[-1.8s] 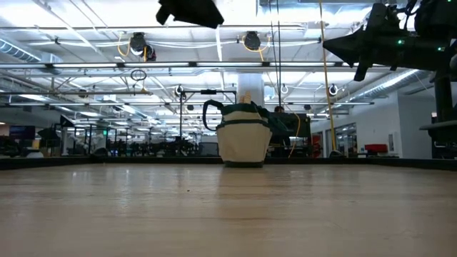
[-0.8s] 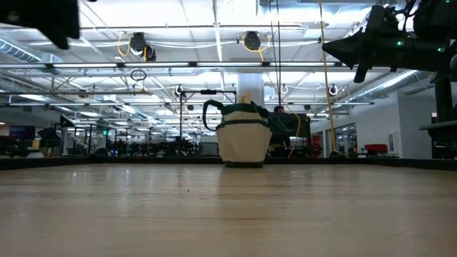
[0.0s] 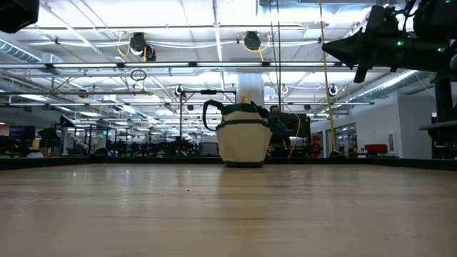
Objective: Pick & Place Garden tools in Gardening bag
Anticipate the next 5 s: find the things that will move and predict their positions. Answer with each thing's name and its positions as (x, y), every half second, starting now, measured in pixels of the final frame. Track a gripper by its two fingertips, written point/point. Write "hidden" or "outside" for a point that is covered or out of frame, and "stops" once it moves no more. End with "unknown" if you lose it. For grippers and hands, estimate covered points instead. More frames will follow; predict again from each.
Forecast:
wooden-handled hand rake: hidden hidden hidden hidden hidden hidden (58, 144) (161, 77) (214, 63) (231, 56) (234, 71)
robot's left gripper: outside outside outside outside outside outside (74, 144)/(82, 139) (180, 65)/(185, 60) (224, 53)/(227, 48) (235, 50)/(237, 47) (250, 65)/(252, 62)

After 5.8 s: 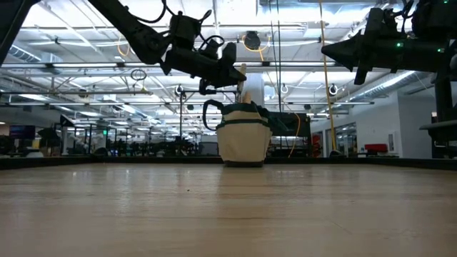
wooden-handled hand rake: (239, 94) (242, 104) (245, 112) (245, 118) stops
robot's left gripper: (244, 81)/(246, 79) (248, 86)/(250, 83) (247, 100)/(250, 98) (245, 104)/(253, 100) (231, 86)/(242, 80) (207, 75)/(218, 67) (205, 52)/(215, 39) (181, 33)/(185, 13) (144, 35)/(143, 15) (128, 35)/(122, 14) (122, 32)/(113, 9)
robot's right gripper: (321, 50)/(321, 50) (321, 51)/(321, 51) (321, 51)/(321, 51) (321, 51)/(321, 51) (320, 53)/(320, 53) (326, 65)/(326, 65) (329, 60)/(329, 60) (342, 52)/(342, 52) (391, 62)/(391, 62) outside outside

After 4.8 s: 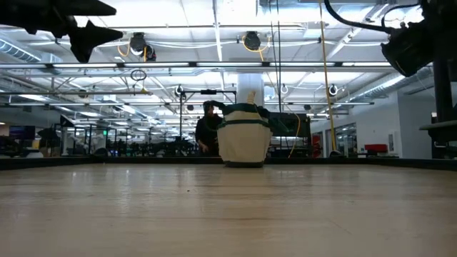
wooden-handled trowel: hidden hidden hidden hidden hidden (448, 171) (318, 81) (272, 20) (262, 25) (247, 50) (240, 83)
robot's left gripper: (124, 35)/(116, 13) (119, 28)/(106, 3) (118, 27)/(106, 2) (118, 28)/(106, 2) (118, 27)/(106, 3) (117, 28)/(104, 4) (111, 31)/(97, 8) (111, 32)/(97, 9) (112, 48)/(102, 29) (114, 52)/(108, 34) (113, 54)/(107, 36)
robot's right gripper: outside outside outside outside outside outside (313, 84)/(316, 90) (284, 11)/(284, 17) (274, 5)/(276, 9) (248, 40)/(250, 42) (237, 63)/(240, 65)

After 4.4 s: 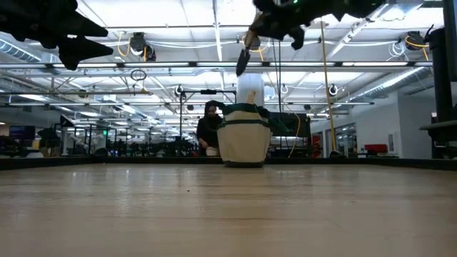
wooden-handled trowel: (248, 44) (242, 76) (236, 104) (237, 113) (238, 118) (239, 122) stops
robot's left gripper: (114, 52)/(108, 34) (113, 54)/(107, 36) (113, 55)/(108, 36) (113, 55)/(108, 36) (113, 55)/(108, 36) (113, 56)/(107, 37) (105, 47)/(94, 28) (98, 49)/(87, 32) (103, 58)/(91, 40) stops
robot's right gripper: (253, 30)/(255, 32) (238, 59)/(242, 60) (235, 77)/(239, 79) (235, 86)/(239, 88) (237, 92)/(247, 96) (239, 67)/(249, 70) (247, 52)/(247, 52) (272, 54)/(272, 55) (315, 48)/(315, 48) (337, 56)/(337, 56) (340, 69)/(340, 69)

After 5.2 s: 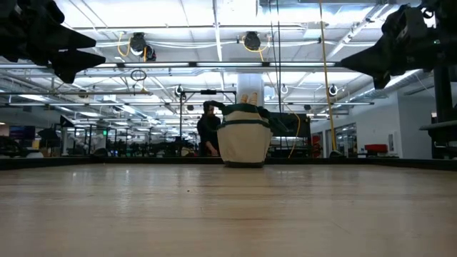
robot's left gripper: (105, 60)/(95, 43) (108, 62)/(97, 47) (107, 69)/(96, 54) stops
robot's right gripper: (341, 65)/(341, 65) (350, 65)/(350, 65) (353, 77)/(353, 77) (354, 81)/(354, 81) stops

